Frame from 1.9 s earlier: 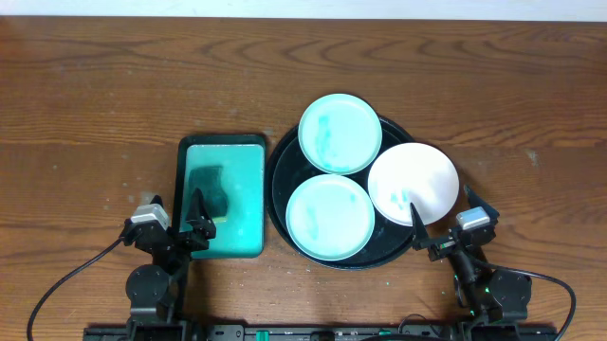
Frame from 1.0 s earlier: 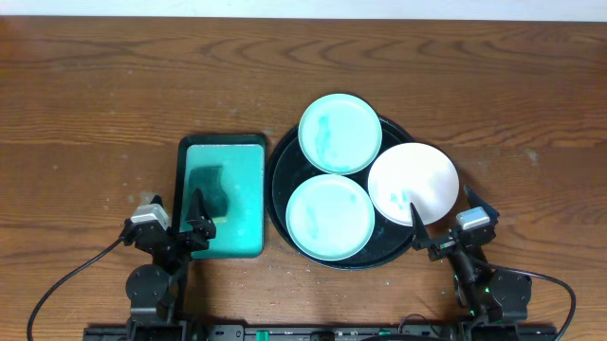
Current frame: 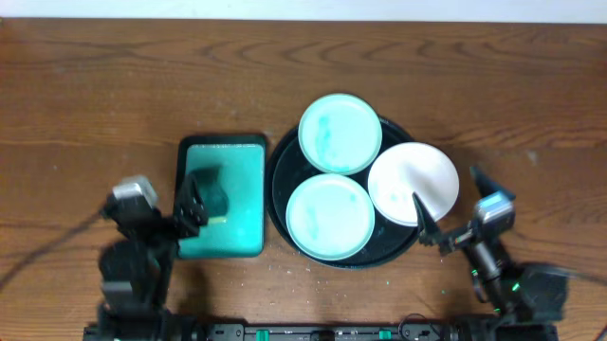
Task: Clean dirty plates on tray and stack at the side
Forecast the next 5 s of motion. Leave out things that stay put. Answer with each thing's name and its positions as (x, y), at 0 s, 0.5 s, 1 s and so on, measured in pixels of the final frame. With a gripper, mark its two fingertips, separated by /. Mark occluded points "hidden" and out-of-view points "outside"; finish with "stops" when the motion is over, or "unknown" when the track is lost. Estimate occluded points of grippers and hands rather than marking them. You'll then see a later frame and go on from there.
green and yellow sponge: (209, 194) (209, 194) (209, 194) (209, 194) (209, 194) (209, 194) (209, 195) (210, 195) (205, 172) (305, 186) (345, 210)
white plate: (414, 184) (414, 184) (405, 195) (411, 198) (417, 190) (419, 180) (420, 173) stops
robot's left gripper: (151, 181)/(191, 173) (171, 170)/(209, 158) (173, 179)/(211, 167) (181, 186)/(217, 173) (180, 188)/(217, 176) (180, 189)/(217, 177) (192, 203)/(221, 192) (207, 191)/(209, 190) (196, 164)/(198, 163) (313, 178)/(315, 177) (359, 207)/(361, 206)
robot's right gripper: (416, 192)/(469, 168) (394, 159)/(432, 152) (359, 213)/(377, 212) (370, 210)/(380, 211) (365, 210)/(379, 209) (373, 217)/(373, 217) (380, 206)/(380, 206) stops

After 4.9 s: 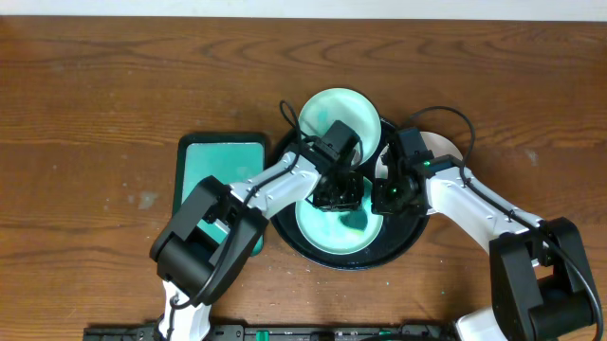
green and yellow sponge: (350, 210) (330, 209) (331, 194) (320, 196) (309, 198) (338, 189) (324, 223) (308, 191) (319, 207) (309, 197) (332, 184)
mint green plate: (339, 211) (339, 211) (338, 203) (337, 202) (336, 201) (338, 200) (339, 203) (336, 197) stops
mint green plate: (340, 129) (340, 128) (347, 120) (349, 120) (351, 120) (356, 118) (353, 119) (367, 120) (365, 120) (364, 120) (375, 120)
white plate: (420, 173) (420, 173) (422, 175) (422, 177) (423, 179) (425, 180) (425, 177) (424, 189) (426, 186) (428, 185) (428, 190)
robot's left gripper: (358, 208)/(360, 207) (335, 207)/(337, 207) (332, 189)/(334, 189) (341, 225)/(343, 225) (298, 193)/(300, 194) (345, 185)/(347, 185) (322, 218)/(324, 218) (306, 182)/(308, 183) (355, 214)/(356, 214) (302, 191)/(304, 191) (337, 177)/(339, 177)

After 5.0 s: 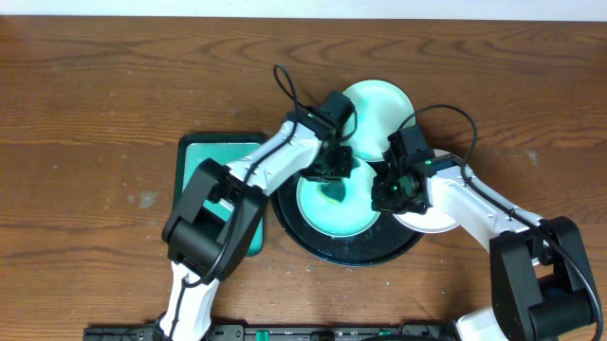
green and yellow sponge: (332, 184) (343, 209) (225, 156) (218, 173) (212, 186) stops
mint green plate: (339, 195) (340, 197) (340, 197) (281, 159) (230, 128) (217, 129) (224, 119) (234, 113) (232, 114) (222, 122) (230, 123)
mint green plate: (375, 120) (372, 120) (365, 119) stops
robot's left gripper: (337, 177)/(339, 177) (349, 205)/(351, 205) (221, 148)/(224, 148) (182, 159)/(217, 145) (138, 157)/(179, 137) stops
robot's right gripper: (380, 203)/(380, 203) (381, 202)/(381, 202) (380, 198)/(380, 198) (367, 135)/(367, 135) (260, 107)/(260, 107) (248, 111)/(248, 111) (249, 108)/(249, 108) (252, 102)/(252, 102) (252, 102)/(252, 102) (245, 105)/(245, 105) (259, 105)/(259, 105)

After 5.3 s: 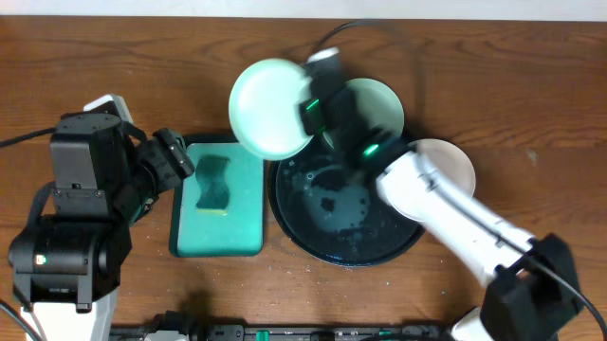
green and yellow sponge: (212, 185) (212, 185) (212, 185) (212, 185) (212, 185) (212, 185) (212, 187) (212, 198) (206, 187) (212, 189) (228, 192)
mint green plate: (273, 109) (450, 115) (531, 149) (514, 167) (509, 171) stops
white plate: (430, 180) (430, 180) (428, 180) (424, 180) (390, 181) (356, 190) (353, 193) (355, 192) (351, 194) (341, 197) (340, 193)
robot's left gripper: (137, 158)/(179, 138) (137, 158)/(179, 138) (137, 158)/(179, 138) (137, 158)/(179, 138) (137, 158)/(179, 138) (137, 157)/(179, 137) (177, 187)/(210, 172) (213, 191)/(215, 190) (201, 179)/(204, 178) (217, 184)/(219, 183) (223, 197)/(225, 196)
robot's right gripper: (314, 88)/(314, 88) (548, 130)/(548, 130) (527, 188)/(540, 202) (457, 169)/(477, 179) (447, 191)/(447, 191) (386, 196)/(390, 197) (401, 172)/(407, 173) (396, 177)/(409, 177) (388, 191)/(388, 191) (380, 191)/(380, 191) (380, 191)/(380, 191)

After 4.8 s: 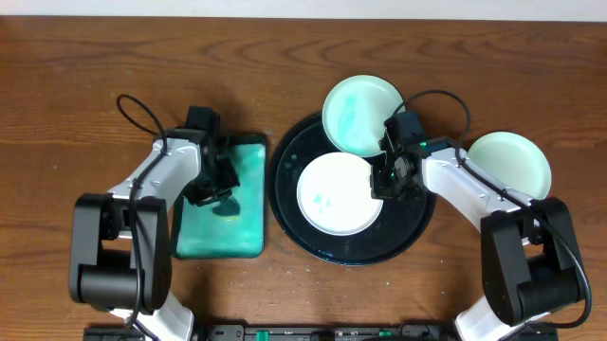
green and yellow sponge: (223, 201) (237, 175) (335, 197) (313, 193) (335, 193) (335, 208) (338, 205) (344, 198) (339, 194) (314, 181) (328, 195)
mint green plate: (364, 116) (364, 116) (364, 116) (367, 116) (369, 116) (369, 116) (373, 116) (377, 116) (378, 117) (374, 115) (362, 110)
robot's left gripper: (223, 197)/(226, 196) (237, 169)/(240, 168) (339, 193)/(342, 192) (303, 189)/(305, 188) (341, 185)/(343, 184) (350, 211)/(352, 211) (306, 181)/(308, 181) (351, 185)/(353, 185) (350, 191)/(353, 190) (300, 179)/(302, 178) (348, 192)/(350, 191)

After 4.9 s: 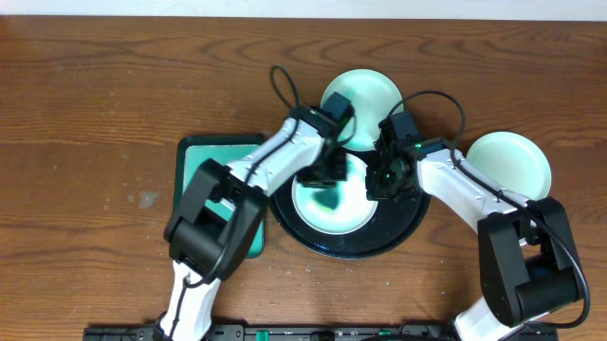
green and yellow sponge: (325, 190) (337, 215) (285, 181) (243, 187) (210, 192) stops
mint green plate: (362, 110) (360, 110) (360, 110) (353, 108) (346, 106) stops
white plate: (335, 192) (337, 193) (335, 194) (325, 182) (298, 167) (220, 148) (219, 139) (222, 131) (224, 130) (223, 133) (233, 136)
robot's left gripper: (331, 186)/(333, 186) (338, 211)/(341, 211) (287, 174)/(290, 174) (201, 178)/(211, 175) (179, 159)/(209, 146) (135, 171)/(176, 150) stops
robot's right gripper: (375, 192)/(375, 192) (377, 193)/(377, 193) (376, 193)/(376, 193) (371, 183)/(371, 183) (341, 138)/(341, 138) (255, 125)/(255, 125) (240, 121)/(240, 121) (243, 114)/(243, 114) (243, 114)/(243, 114) (240, 122)/(240, 122) (244, 118)/(244, 118)

